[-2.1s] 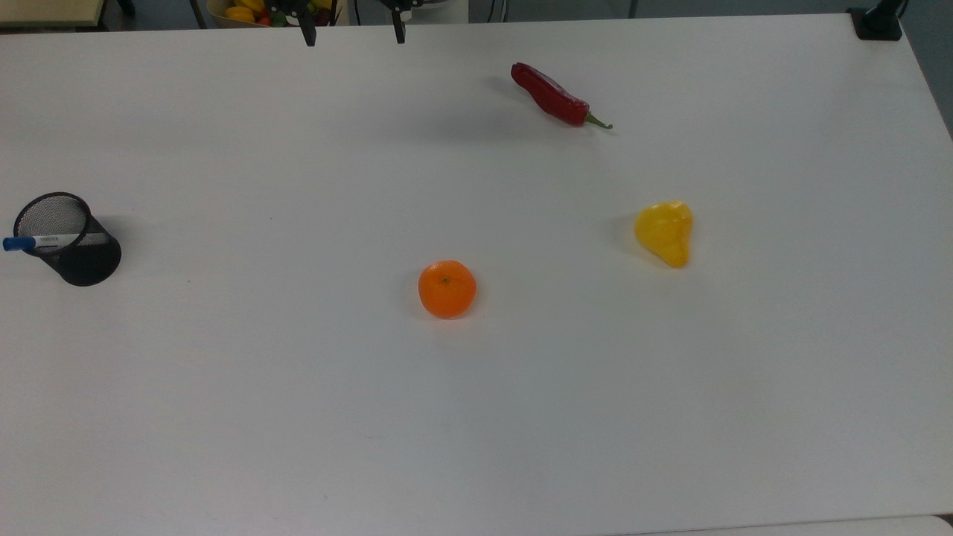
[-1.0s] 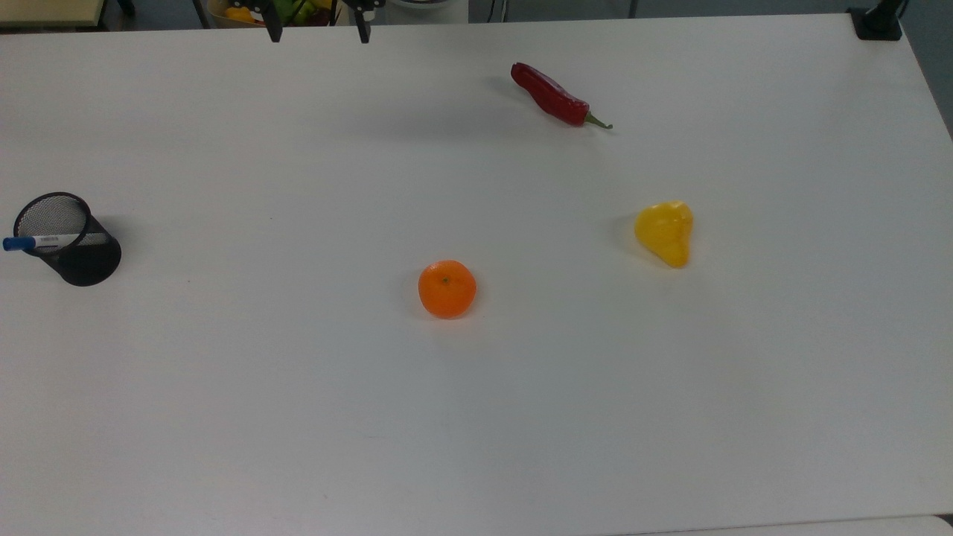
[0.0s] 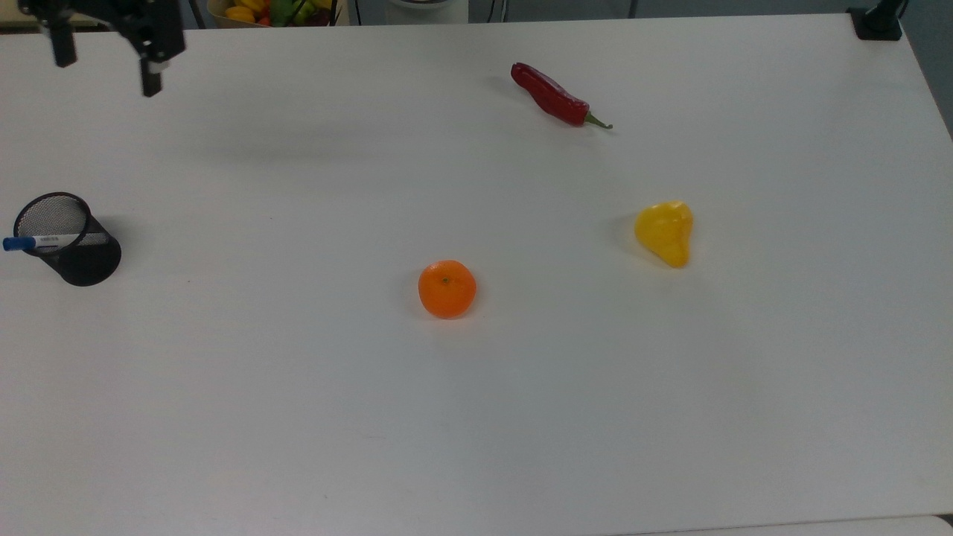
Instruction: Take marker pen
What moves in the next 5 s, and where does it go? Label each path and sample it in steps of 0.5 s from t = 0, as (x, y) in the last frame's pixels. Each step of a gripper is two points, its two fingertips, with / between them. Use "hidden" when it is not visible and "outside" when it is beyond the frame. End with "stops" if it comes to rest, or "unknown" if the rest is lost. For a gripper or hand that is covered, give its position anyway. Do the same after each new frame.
white marker pen with blue cap: (55, 241) (55, 241) (55, 241) (55, 241) (55, 241) (55, 241) (49, 240) (31, 233) (4, 222) hidden (55, 137)
gripper: (75, 63)/(154, 88) outside/(40, 140) outside/(4, 198) outside/(18, 235) outside/(33, 248) (1, 240)/(40, 265) (11, 253)/(21, 259) outside/(7, 256) outside outside outside

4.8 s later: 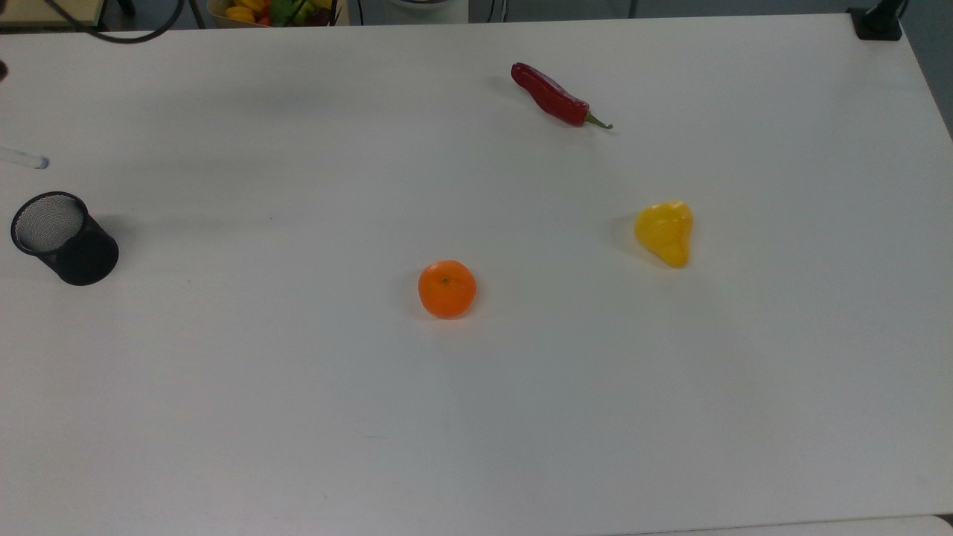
white marker pen with blue cap: (2, 152) (149, 110) (279, 77) (364, 106) (421, 139) (446, 164) (441, 176) (433, 182) stops
gripper: outside (96, 123)/(108, 128) (275, 109)/(288, 109) (396, 127)/(407, 126) (421, 185)/(433, 183) (451, 203)/(462, 202) (442, 213)/(473, 210) (417, 206)/(480, 201) (358, 136)/(431, 134) (302, 5)/(381, 7) (310, 2)/(391, 3)

